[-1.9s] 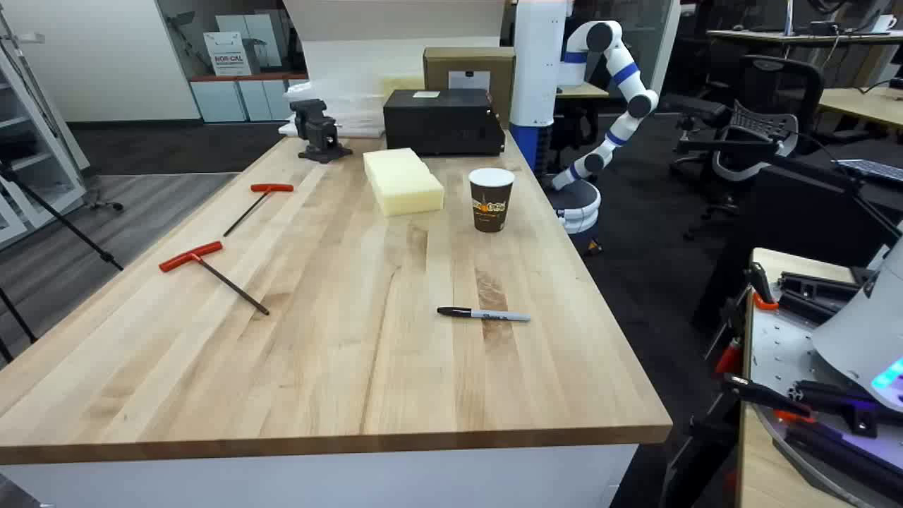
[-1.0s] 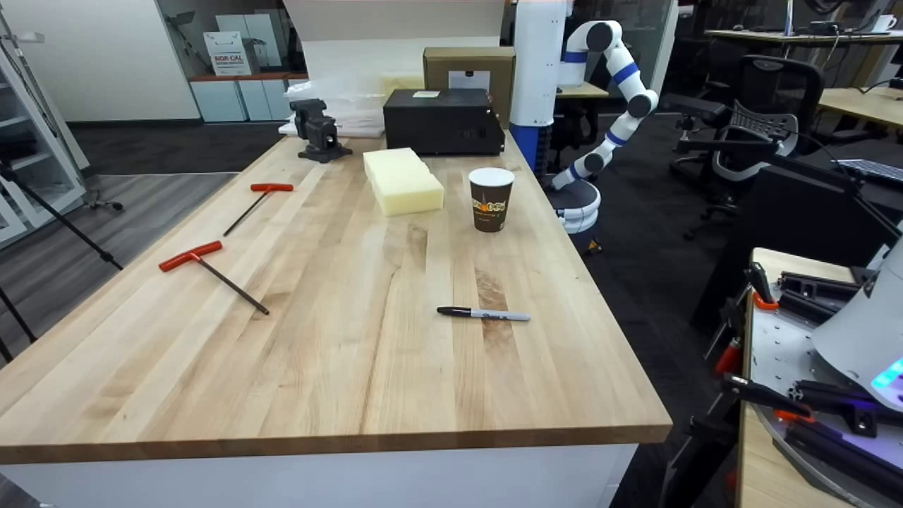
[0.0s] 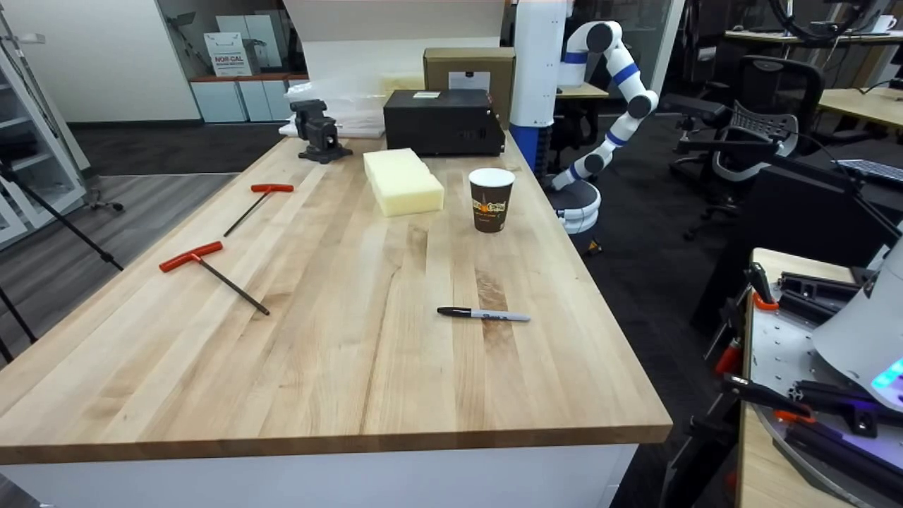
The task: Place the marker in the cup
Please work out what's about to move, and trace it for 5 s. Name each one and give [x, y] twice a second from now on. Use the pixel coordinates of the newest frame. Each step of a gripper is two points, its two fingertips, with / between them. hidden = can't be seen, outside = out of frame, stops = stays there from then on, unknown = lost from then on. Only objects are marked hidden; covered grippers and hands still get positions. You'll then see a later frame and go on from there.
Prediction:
black two-finger gripper: [707, 75]/[683, 66] [762, 109]/[713, 92] [746, 111]/[700, 95] [675, 150]/[649, 134] [666, 223]/[630, 200] [627, 279]/[587, 244] [582, 318]/[549, 274] [523, 319]/[503, 281] [491, 311]/[478, 279] [486, 305]/[474, 275] [488, 314]/[475, 283]

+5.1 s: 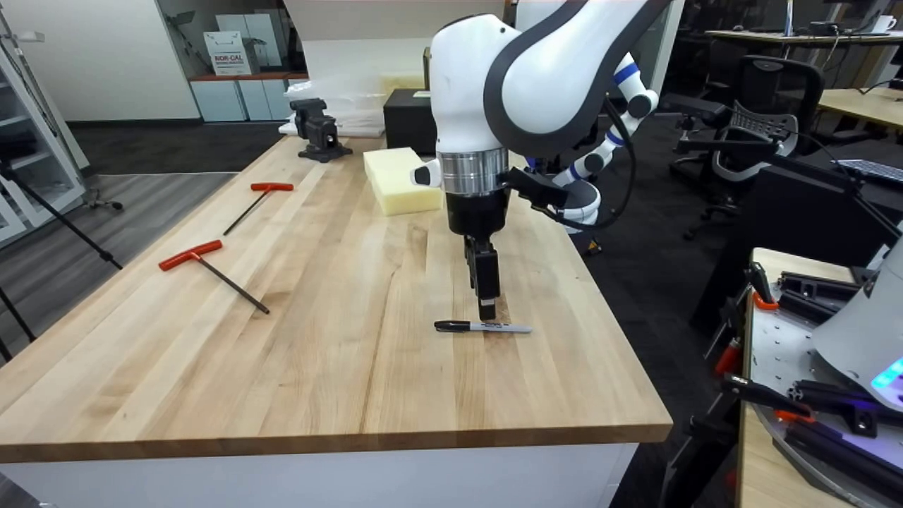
black and grey marker: [483, 327] [483, 327] [483, 327] [485, 329] [485, 301] [485, 271] [475, 224] [467, 188] [468, 174] [475, 168] [483, 161]
black two-finger gripper: [488, 316]/[476, 285] [493, 325]/[481, 300] [497, 333]/[487, 314] [502, 334]/[497, 325] [502, 306]/[498, 297] [501, 275]/[497, 265] [489, 229]/[486, 221] [480, 194]/[477, 186] [480, 180]/[477, 171] [485, 174]/[482, 166] [492, 165]/[490, 158]

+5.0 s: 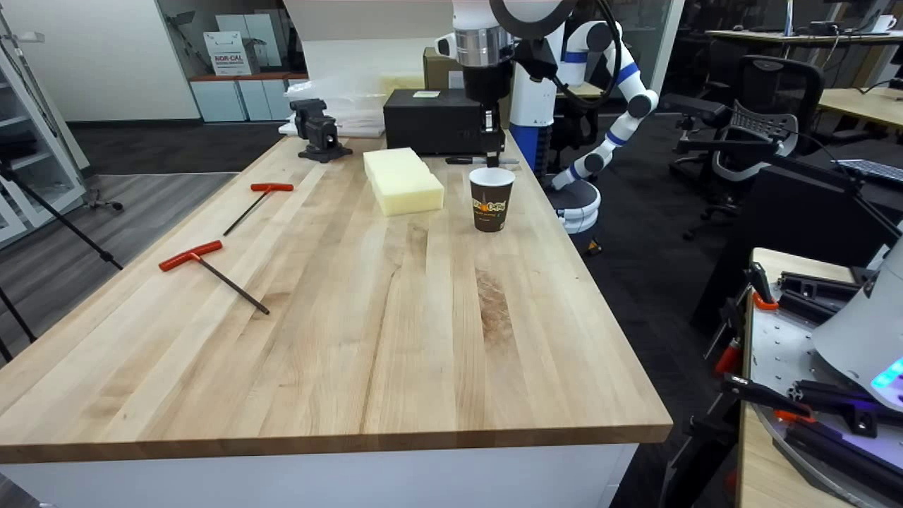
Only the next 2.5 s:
black and grey marker: [483, 161] [503, 154] [511, 157] [517, 159] [519, 165] [515, 172]
black two-finger gripper: [492, 165]/[490, 158] [511, 159]/[508, 151] [521, 159]/[516, 152] [527, 162]/[523, 155] [529, 168]/[525, 161] [525, 175]/[521, 166]

